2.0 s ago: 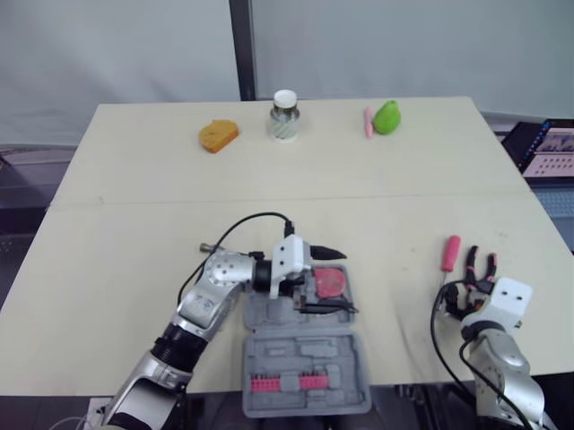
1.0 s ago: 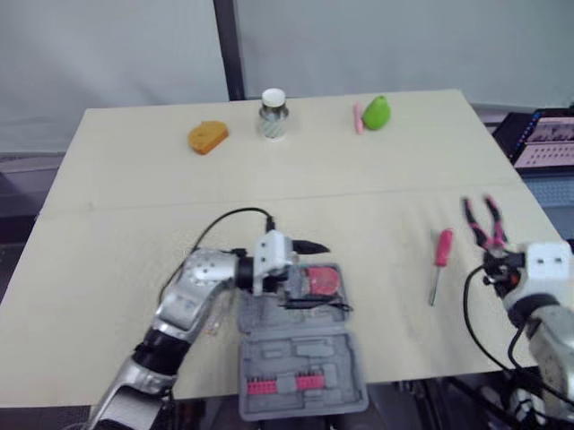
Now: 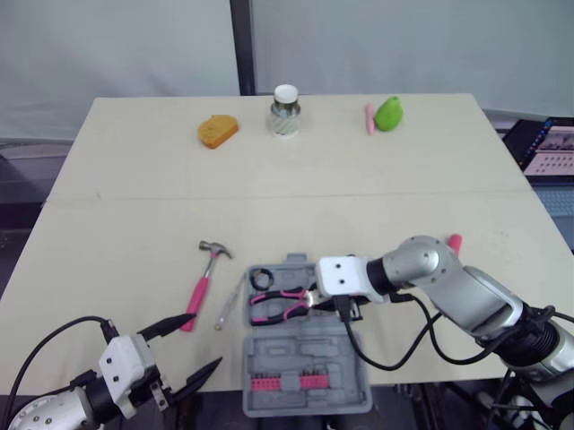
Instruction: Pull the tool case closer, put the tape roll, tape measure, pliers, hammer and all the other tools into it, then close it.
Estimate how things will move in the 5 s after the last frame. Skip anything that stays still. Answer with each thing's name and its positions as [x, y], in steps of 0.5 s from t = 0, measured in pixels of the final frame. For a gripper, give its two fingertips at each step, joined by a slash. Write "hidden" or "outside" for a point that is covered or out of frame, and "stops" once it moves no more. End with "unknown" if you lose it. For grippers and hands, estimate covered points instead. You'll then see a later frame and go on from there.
grey tool case: [303, 340] [303, 340] [302, 340] [299, 336] [298, 334] [297, 333] [296, 332] [293, 332] [293, 333] stops
left gripper: [196, 314]/[222, 357] [200, 315]/[226, 357] [202, 306]/[228, 346] [202, 303]/[228, 344] [203, 302]/[229, 343] [204, 301]/[229, 342] [206, 300]/[230, 340] [210, 294]/[234, 335] stops
right gripper: [315, 297]/[315, 306] [312, 297]/[312, 306] [310, 301]/[310, 310] [307, 298]/[306, 309] [305, 295]/[304, 313] [304, 291]/[302, 317] [299, 288]/[297, 316] [278, 288]/[278, 299] [270, 290]/[271, 293] [271, 292]/[271, 295] [272, 294]/[272, 297]

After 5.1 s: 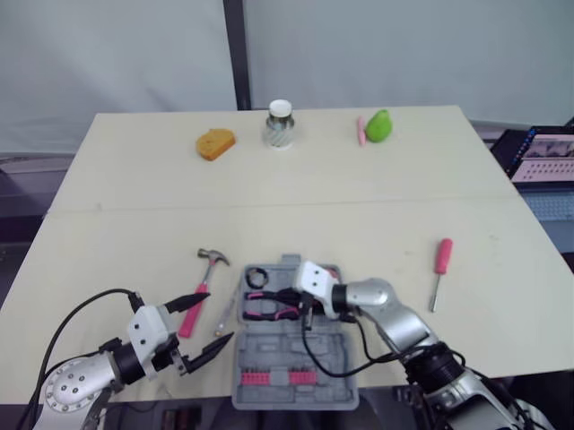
grey tool case: [294, 338] [295, 337] [295, 337] [295, 337] [296, 337] [298, 337] [300, 337] [303, 328] [306, 318] [308, 308] [308, 305]
pink and black pliers: [280, 305] [282, 305] [282, 305] [282, 305] [283, 305] [285, 305] [287, 305] [290, 298] [294, 289] [297, 281] [296, 278]
black tape roll: [257, 278] [257, 276] [257, 276] [257, 276] [259, 275] [261, 275] [262, 276] [265, 269] [269, 261] [272, 254] [271, 251]
pink tape measure: [324, 281] [325, 279] [325, 279] [325, 279] [327, 279] [329, 279] [330, 279] [332, 273] [335, 265] [337, 258] [336, 255]
left gripper: [211, 294]/[234, 332] [108, 286]/[142, 305] [60, 286]/[100, 299] [125, 279]/[156, 301] [209, 315]/[214, 323] [237, 326]/[238, 328] [244, 325]/[245, 328] [251, 317]/[252, 320] [258, 307]/[258, 309] [263, 298]/[264, 300] [263, 294]/[264, 297]
right gripper: [272, 295]/[273, 297] [434, 265]/[413, 287] [496, 278]/[468, 291] [466, 265]/[444, 287] [381, 303]/[378, 312] [355, 321]/[354, 323] [357, 327]/[356, 329] [356, 319]/[356, 322] [355, 309]/[354, 311] [353, 299]/[352, 302] [352, 295]/[351, 298]

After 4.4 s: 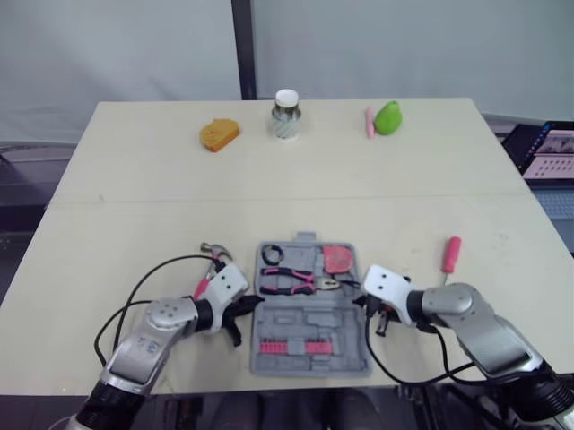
left gripper: [263, 298]/[264, 301] [263, 295]/[264, 298] [263, 291]/[264, 294] [263, 289]/[264, 292] [264, 289]/[265, 292] [263, 289]/[264, 292] [261, 289]/[262, 292] [255, 285]/[256, 288] [150, 245]/[166, 253] [48, 290]/[91, 295] [145, 255]/[184, 271]
right gripper: [353, 300]/[352, 303] [352, 296]/[351, 299] [351, 292]/[350, 295] [351, 290]/[350, 292] [352, 290]/[351, 293] [352, 291]/[352, 294] [357, 290]/[356, 292] [370, 289]/[370, 292] [436, 251]/[425, 262] [534, 271]/[502, 282] [432, 228]/[413, 258]

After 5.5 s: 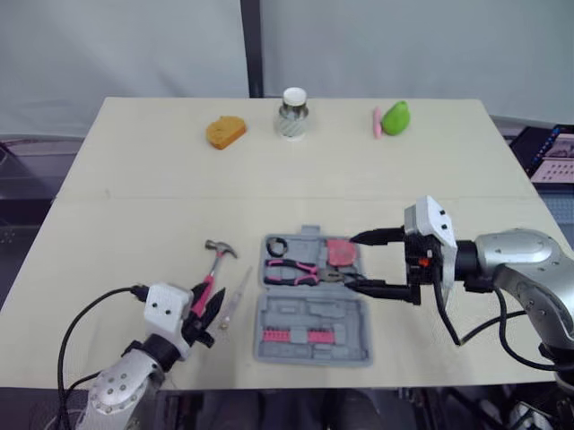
clear tester screwdriver: [236, 299] [238, 298] [237, 298] [237, 293] [236, 278] [235, 264] [255, 265] [285, 280] [301, 294] [306, 300] [307, 302]
left gripper: [208, 282]/[225, 288] [220, 288]/[237, 291] [225, 290]/[240, 294] [229, 286]/[242, 291] [231, 272]/[240, 279] [232, 258]/[239, 267] [248, 260]/[251, 269] [279, 278]/[280, 286] [300, 291]/[300, 297] [306, 297]/[306, 301] [308, 300]/[309, 304]
right gripper: [350, 239]/[344, 284] [349, 252]/[345, 298] [348, 251]/[345, 298] [352, 250]/[348, 297] [362, 250]/[357, 296] [372, 249]/[367, 295] [381, 256]/[374, 302] [383, 266]/[373, 312] [383, 269]/[371, 314] [394, 273]/[382, 319] [400, 274]/[388, 321]

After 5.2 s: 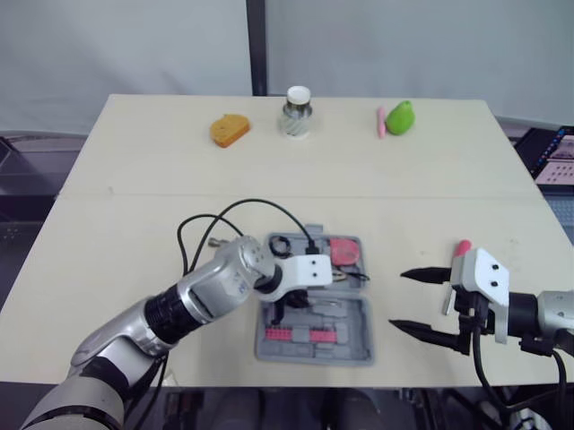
left gripper: [309, 301]/[309, 305] [310, 301]/[311, 305] [310, 292]/[310, 313] [308, 290]/[309, 302] [308, 292]/[309, 295] [309, 298]/[310, 300] [310, 299]/[311, 302] [311, 299]/[312, 302] [311, 300]/[312, 303] [277, 269]/[284, 283] [222, 249]/[237, 270]
right gripper: [400, 274]/[388, 321] [400, 273]/[388, 319] [400, 273]/[388, 319] [398, 270]/[386, 316] [399, 268]/[386, 314] [401, 270]/[388, 315] [401, 271]/[388, 316] [402, 271]/[389, 316] [403, 270]/[390, 315] [432, 265]/[414, 301] [463, 263]/[439, 289]

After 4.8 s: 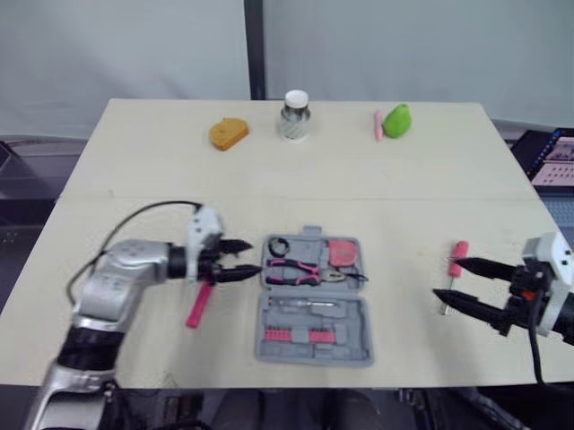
pink-handled hammer: [211, 281] [207, 284] [204, 286] [208, 282] [211, 281] [212, 281] [210, 279] [213, 262] [256, 299] [292, 308] [304, 309]
left gripper: [252, 245]/[263, 269] [176, 254]/[199, 272] [100, 262]/[135, 276] [179, 263]/[214, 269] [203, 262]/[231, 265] [208, 254]/[230, 254] [218, 250]/[226, 252] [245, 242]/[248, 247] [291, 299]/[292, 305] [324, 307]/[325, 314] [336, 308]/[337, 315]
right gripper: [454, 261]/[432, 290] [476, 266]/[449, 287] [499, 271]/[466, 283] [369, 234]/[356, 273] [356, 236]/[350, 277] [358, 237]/[351, 278] [359, 240]/[351, 279] [371, 261]/[370, 309] [387, 282]/[383, 329] [413, 279]/[408, 327] [418, 285]/[416, 333]

